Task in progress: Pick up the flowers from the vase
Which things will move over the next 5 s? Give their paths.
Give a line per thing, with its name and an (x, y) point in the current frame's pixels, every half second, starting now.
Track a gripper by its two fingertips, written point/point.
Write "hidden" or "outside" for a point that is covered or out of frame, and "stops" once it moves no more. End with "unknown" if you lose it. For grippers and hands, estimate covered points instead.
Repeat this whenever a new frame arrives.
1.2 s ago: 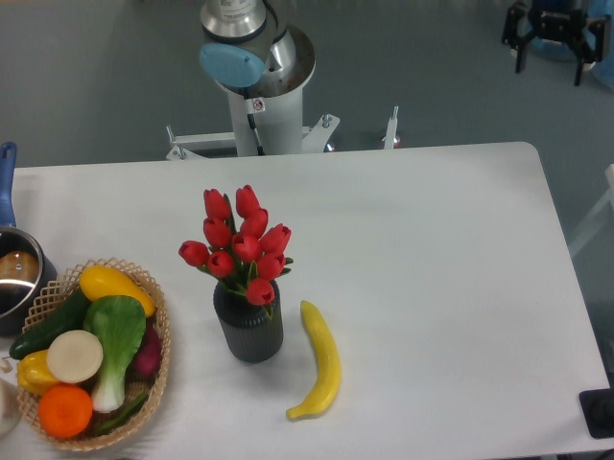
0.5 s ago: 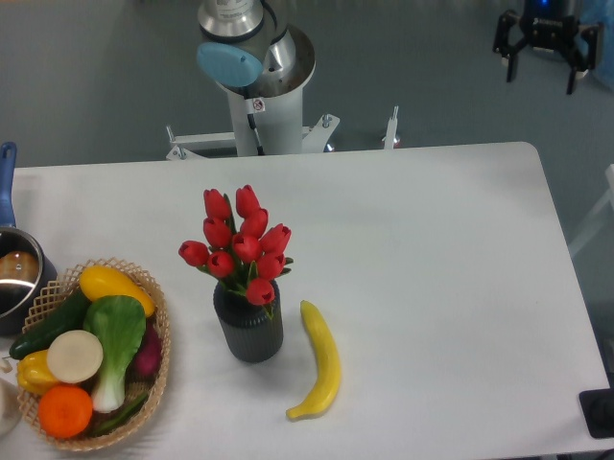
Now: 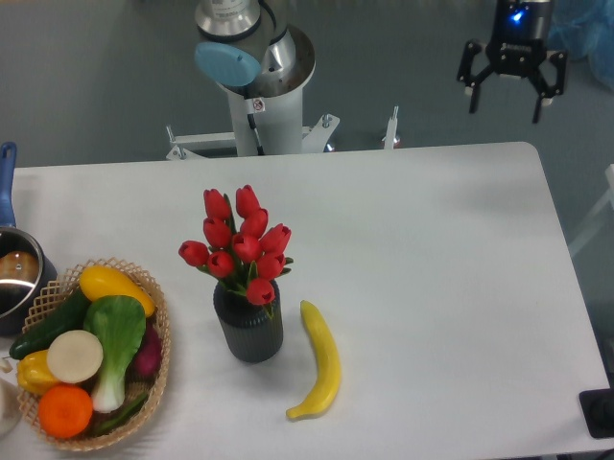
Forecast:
gripper: (531, 120)/(472, 112) (498, 147)/(437, 136) (440, 188)/(384, 168) (415, 220)/(361, 195) (352, 270)/(308, 236) (318, 282)/(277, 244) (294, 291)/(257, 251) (274, 298)/(240, 256) (265, 298)/(232, 255) (258, 297)/(225, 254) (247, 292)/(220, 257)

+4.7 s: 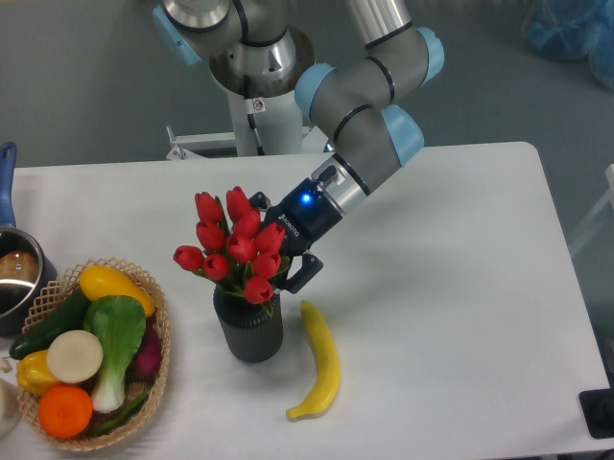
red tulip bouquet: (237, 258) (228, 254) (226, 250) (234, 243) (241, 226) (232, 197) (220, 169) (235, 153) (374, 138) (491, 141) (553, 147)
gripper: (256, 296)/(224, 253) (244, 291)/(220, 259) (240, 287)/(220, 261) (246, 283)/(224, 256) (262, 271)/(236, 243) (248, 240)/(220, 211) (241, 218)/(212, 189) (234, 200)/(205, 173) (383, 181)/(345, 162) (512, 168)/(474, 162) (550, 167)/(523, 165)

